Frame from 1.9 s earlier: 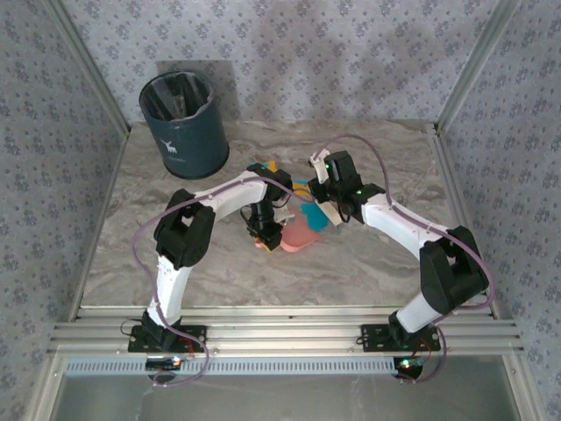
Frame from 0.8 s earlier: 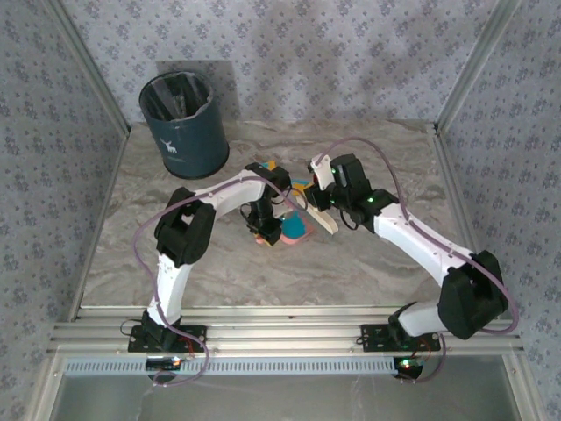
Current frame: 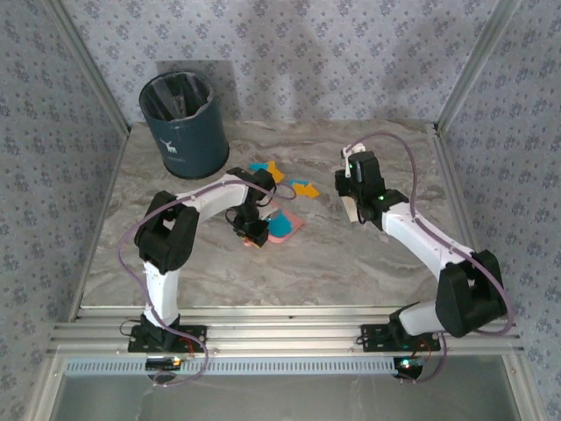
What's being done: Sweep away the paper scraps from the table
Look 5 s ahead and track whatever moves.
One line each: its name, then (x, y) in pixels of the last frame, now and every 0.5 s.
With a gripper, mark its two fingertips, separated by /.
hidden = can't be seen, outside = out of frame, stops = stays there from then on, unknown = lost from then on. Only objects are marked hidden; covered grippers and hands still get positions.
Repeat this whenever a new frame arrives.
pink dustpan: (280, 225) (280, 225) (280, 225) (280, 225) (280, 225) (280, 225) (279, 223) (280, 217) (280, 205) (278, 191) (262, 170)
cream hand brush: (348, 201) (335, 189) (320, 185) (307, 197) (302, 208) (301, 211) (308, 210) (326, 204) (343, 203) stops
large blue paper scrap: (280, 225) (280, 225) (280, 225) (280, 225) (280, 225) (279, 225) (277, 223) (275, 218) (275, 210) (276, 197) (261, 180)
orange paper scrap: (310, 191) (310, 191) (309, 192) (300, 204) (294, 216) (290, 222) (287, 223) (286, 218) (286, 206) (286, 191) (271, 172)
orange paper scrap: (300, 189) (300, 189) (299, 189) (287, 195) (278, 200) (276, 201) (275, 199) (275, 192) (273, 179) (273, 161) (254, 145)
long blue paper scrap: (297, 183) (297, 183) (296, 183) (287, 194) (281, 203) (279, 205) (278, 204) (277, 197) (276, 185) (277, 169) (259, 152)
robot's left gripper: (252, 243)/(258, 246) (251, 243)/(257, 246) (251, 243)/(257, 246) (252, 243)/(258, 245) (253, 243)/(258, 245) (253, 243)/(259, 245) (253, 243)/(259, 245) (252, 237)/(258, 240) (252, 228)/(258, 231) (253, 216)/(259, 220) (243, 203)/(249, 205)
robot's right gripper: (342, 173)/(349, 171) (336, 155)/(342, 154) (306, 160)/(312, 157) (291, 178)/(297, 174) (286, 188)/(291, 184) (285, 192)/(291, 187) (293, 191)/(298, 186) (322, 181)/(329, 178) (339, 178)/(346, 176) stops

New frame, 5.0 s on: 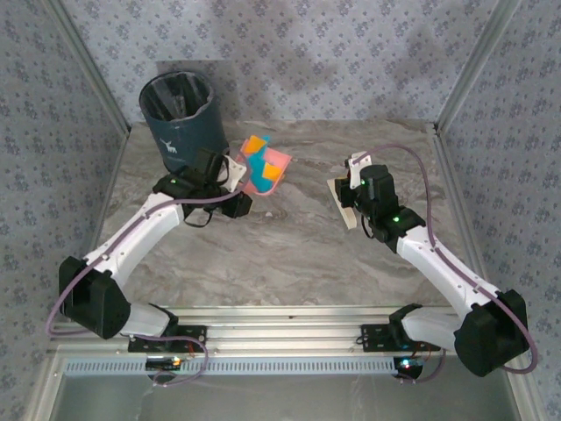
pink dustpan: (262, 170) (243, 135) (224, 103) (202, 80) (197, 80) (195, 70) (194, 69) (193, 70) (190, 66) (184, 59) (185, 54)
large blue paper scrap: (261, 180) (245, 146) (228, 112) (206, 86) (196, 86) (188, 76) (186, 76) (182, 79) (179, 77) hidden hidden
orange paper scrap: (271, 172) (253, 137) (237, 104) (213, 77) (205, 78) (195, 69) (192, 72) hidden hidden hidden hidden
orange paper scrap: (254, 145) (232, 111) (213, 82) (188, 60) (183, 69) (178, 66) (178, 69) hidden hidden hidden hidden
long blue paper scrap: (259, 152) (237, 118) (220, 86) (196, 64) (190, 69) (184, 68) (182, 72) (180, 75) (177, 73) hidden hidden
robot's left gripper: (243, 203)/(249, 205) (230, 173)/(236, 174) (218, 143)/(224, 144) (205, 119)/(211, 117) (204, 118)/(209, 114) (204, 104)/(207, 99) (205, 101)/(207, 95) (207, 101)/(208, 94) (207, 92)/(206, 85) (203, 81)/(200, 74) (205, 74)/(201, 67)

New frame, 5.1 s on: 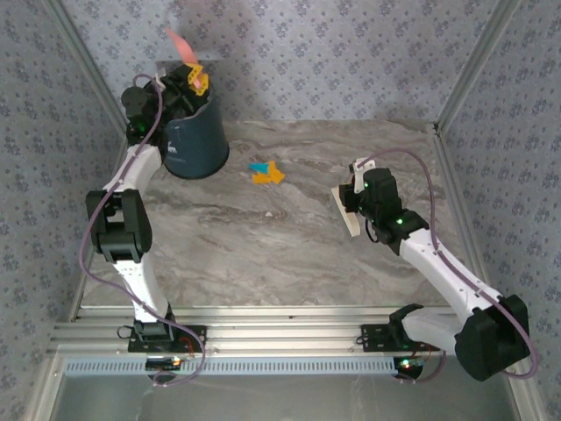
pink dustpan: (186, 54) (197, 63) (209, 72) (219, 95) (228, 141) (237, 186) (242, 204) (246, 209) (250, 205) stops
cream hand brush: (346, 211) (346, 213) (346, 214) (347, 213) (349, 207) (350, 201) (337, 181) (317, 162) (293, 160) (279, 161) (275, 170)
small blue paper scrap: (259, 168) (259, 168) (259, 168) (259, 168) (259, 168) (259, 168) (259, 168) (259, 168) (258, 168) (257, 171) (254, 180)
orange paper scrap: (272, 168) (272, 168) (272, 168) (272, 168) (272, 168) (272, 168) (272, 168) (272, 168) (272, 169) (270, 171) (267, 181)
robot's left gripper: (205, 75)/(201, 67) (209, 83)/(205, 76) (212, 88)/(214, 83) (224, 141)/(230, 140) (222, 188)/(228, 189) (216, 221)/(222, 223) (217, 230)/(224, 232) (221, 226)/(227, 228) (225, 221)/(231, 223) stops
robot's right gripper: (344, 186)/(351, 184) (344, 187)/(352, 186) (343, 189)/(351, 188) (345, 189)/(352, 188) (350, 186)/(357, 185) (350, 180)/(357, 179) (338, 151)/(345, 150) (308, 139)/(314, 137) (281, 138)/(287, 135) (265, 142)/(270, 138) (258, 151)/(263, 147)

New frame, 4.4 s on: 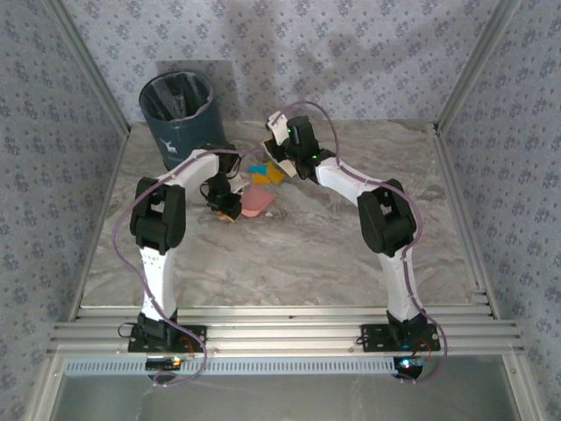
pink dustpan: (252, 202) (253, 202) (253, 203) (253, 203) (253, 209) (255, 217) (253, 223) (254, 225) (256, 221) (258, 211) (258, 198)
cream hand brush: (280, 160) (276, 168) (272, 177) (268, 186) (271, 186) (283, 182) (290, 190) (285, 195) (280, 203) (285, 200) (305, 195)
small blue paper scrap: (258, 169) (255, 178) (252, 187) (249, 196) (248, 204) (249, 212) (247, 216) (250, 218) (250, 216) (253, 209) (254, 197)
orange paper scrap: (261, 178) (259, 187) (258, 195) (256, 203) (255, 211) (257, 219) (254, 224) (256, 227) (257, 224) (259, 217) (260, 205)
orange paper scrap: (271, 169) (268, 179) (264, 189) (261, 199) (262, 206) (263, 212) (262, 218) (264, 220) (264, 217) (266, 211) (267, 199)
orange paper scrap: (277, 176) (274, 184) (271, 191) (267, 198) (268, 201) (273, 200) (273, 202) (272, 203) (266, 209) (270, 207) (272, 194)
robot's left gripper: (227, 218)/(233, 220) (227, 218)/(232, 220) (227, 218)/(232, 220) (228, 220)/(234, 222) (227, 225)/(233, 227) (227, 233)/(233, 235) (224, 239)/(229, 242) (226, 240)/(232, 242) (229, 236)/(234, 239) (232, 229)/(238, 232) (235, 219)/(240, 221)
robot's right gripper: (268, 141)/(273, 137) (258, 149)/(263, 145) (254, 160)/(259, 155) (255, 167)/(260, 163) (257, 168)/(262, 163) (273, 159)/(279, 155) (279, 168)/(285, 165) (270, 176)/(275, 172) (266, 183)/(271, 179) (271, 181)/(276, 177) (293, 173)/(300, 169)

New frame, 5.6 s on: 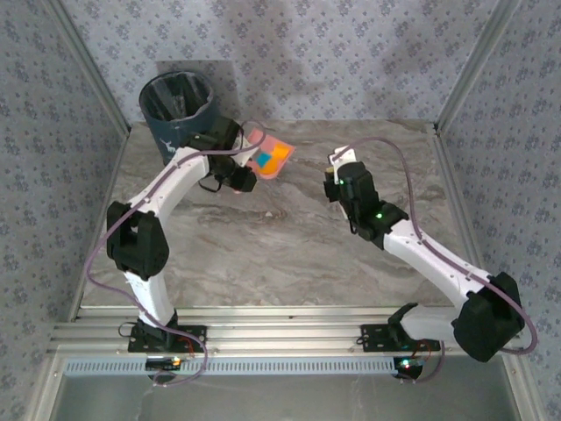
pink dustpan: (267, 156) (262, 124) (231, 89) (205, 73) (196, 70) (192, 66) (190, 69) (188, 69) (183, 65) (181, 63) (188, 67)
cream hand brush: (338, 195) (352, 201) (354, 203) (356, 206) stops
small blue paper scrap: (262, 159) (259, 128) (227, 95) (202, 85) (194, 81) (191, 76) hidden hidden hidden hidden hidden
orange paper scrap: (269, 167) (266, 138) (237, 99) (209, 81) (196, 76) (187, 75) (185, 80) hidden hidden hidden hidden
orange paper scrap: (276, 157) (273, 125) (239, 87) (202, 75) (190, 73) (184, 70) hidden hidden hidden hidden hidden
orange paper scrap: (280, 151) (277, 118) (239, 78) (197, 69) (187, 70) (182, 68) hidden hidden hidden hidden hidden
robot's left gripper: (245, 185)/(251, 187) (245, 157)/(251, 159) (225, 125)/(232, 125) (210, 112)/(215, 109) (203, 107)/(207, 103) (204, 99)/(207, 93) (206, 98)/(207, 92) (204, 95)/(202, 88) (201, 88)/(198, 81) (201, 84)/(196, 77) (205, 91)/(202, 84)
robot's right gripper: (333, 170)/(340, 168) (349, 176)/(357, 175) (351, 178)/(359, 177) (353, 180)/(361, 180) (353, 183)/(361, 182) stops

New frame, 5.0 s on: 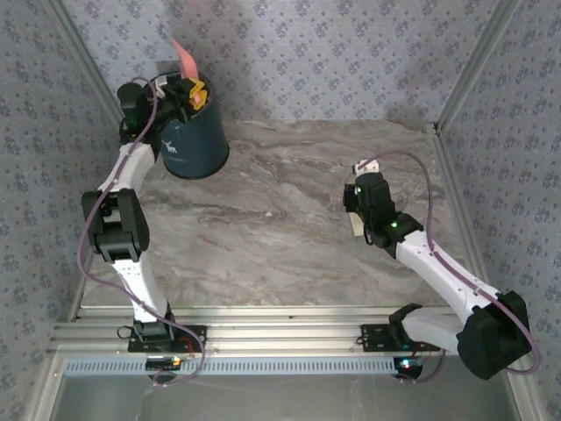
pink dustpan: (188, 67) (207, 67) (229, 93) (255, 136) (277, 183) (288, 201) (291, 208) stops
robot's left gripper: (205, 91)/(202, 84) (212, 92)/(215, 87) (227, 129)/(233, 128) (238, 167)/(244, 169) (251, 205)/(257, 208) (261, 221)/(266, 224) (265, 226)/(270, 229) (265, 226)/(270, 230) (264, 225)/(269, 229) (259, 225)/(267, 232) (250, 223)/(258, 231)

